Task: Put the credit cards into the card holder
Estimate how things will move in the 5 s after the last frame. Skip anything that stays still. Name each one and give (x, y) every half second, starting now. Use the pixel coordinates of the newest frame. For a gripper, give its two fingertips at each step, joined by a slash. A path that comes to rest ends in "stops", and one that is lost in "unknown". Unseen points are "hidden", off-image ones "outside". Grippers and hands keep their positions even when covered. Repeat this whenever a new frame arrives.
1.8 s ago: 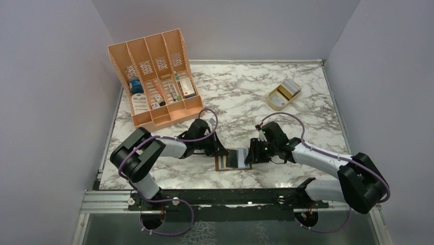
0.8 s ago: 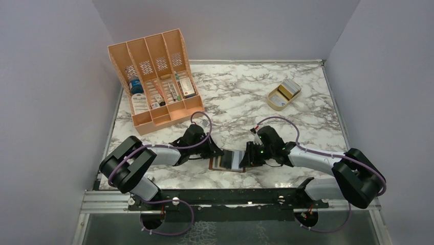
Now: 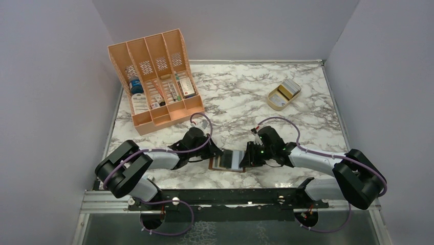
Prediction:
brown leather card holder: (228, 161) (228, 161) (228, 161) (226, 160) (223, 161) (219, 161) (218, 160) stops
robot's left gripper: (222, 152)/(222, 152) (224, 152)/(224, 152) (223, 154)/(225, 153) (220, 155)/(228, 152) (222, 156)/(226, 154) (222, 156)/(228, 154) (214, 150)/(224, 146) (197, 150)/(208, 146) (200, 155)/(210, 152) (202, 156)/(211, 152) (199, 155)/(207, 150)
robot's right gripper: (240, 165)/(243, 166) (239, 165)/(242, 165) (239, 164)/(243, 165) (239, 161)/(247, 162) (237, 163)/(241, 164) (231, 166)/(235, 167) (232, 160)/(238, 158) (231, 154)/(235, 149) (234, 160)/(236, 153) (235, 163)/(237, 156) (229, 158)/(229, 156)

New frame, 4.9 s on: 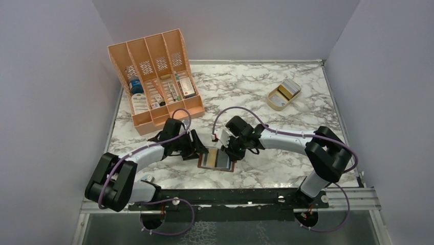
brown leather card holder: (217, 160) (214, 157) (214, 156) (210, 151) (212, 152) (213, 153) stops
black credit card: (223, 160) (219, 157) (219, 157) (216, 154) (215, 154) (214, 155) hidden hidden hidden hidden hidden
robot's left gripper: (200, 156)/(208, 151) (201, 152)/(207, 148) (203, 150)/(203, 150) (197, 144)/(197, 144) (200, 145)/(202, 144) (208, 149)/(211, 146) (211, 151)/(214, 148) (209, 151)/(212, 150) (211, 151)/(214, 150) (210, 151)/(213, 149) (206, 152)/(209, 151)
robot's right gripper: (231, 159)/(231, 157) (222, 157)/(223, 155) (223, 157)/(224, 155) (219, 154)/(220, 151) (217, 154)/(217, 152) (215, 153)/(216, 151) (217, 155)/(218, 153) (219, 156)/(220, 152) (225, 157)/(227, 154) (226, 163)/(229, 156) (221, 159)/(224, 154)

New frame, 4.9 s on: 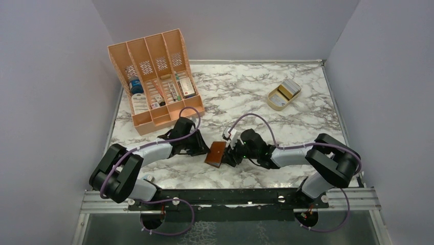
robot's left gripper: (206, 152)/(209, 150) (208, 149)/(212, 147) (214, 148)/(218, 147) (215, 149)/(219, 148) (214, 149)/(218, 148) (209, 151)/(217, 150) (217, 148)/(221, 147) (217, 150)/(221, 149) (214, 151)/(219, 150) (205, 148)/(213, 147) (213, 157)/(217, 155)
robot's right gripper: (221, 160)/(225, 154) (223, 158)/(225, 155) (223, 155)/(224, 152) (225, 157)/(227, 153) (229, 153)/(232, 151) stops

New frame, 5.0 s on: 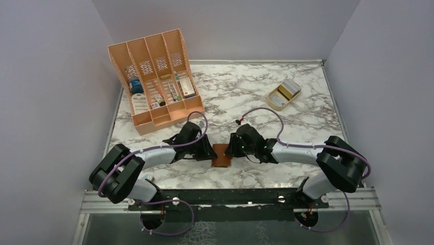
robot's left gripper: (213, 157)/(217, 156) (215, 158)/(218, 157) (217, 146)/(220, 145) (221, 149)/(223, 148) (221, 149)/(223, 149) (218, 150)/(221, 149) (211, 151)/(217, 150) (212, 151)/(216, 150) stops

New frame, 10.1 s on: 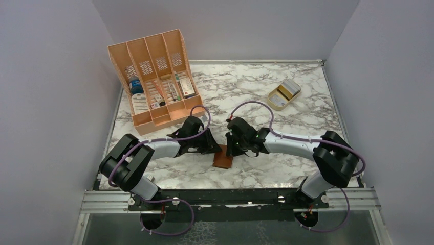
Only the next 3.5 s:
robot's left gripper: (219, 150)/(221, 149) (219, 150)/(221, 149) (219, 150)/(221, 149) (219, 150)/(221, 149) (219, 150)/(221, 149) (216, 146)/(223, 143) (204, 117)/(221, 117) (194, 127)/(211, 128)
robot's right gripper: (227, 154)/(228, 154) (227, 153)/(229, 153) (227, 154)/(229, 154) (227, 155)/(229, 155) (227, 155)/(228, 155) (225, 149)/(229, 148) (228, 128)/(246, 125) (243, 132)/(260, 128)

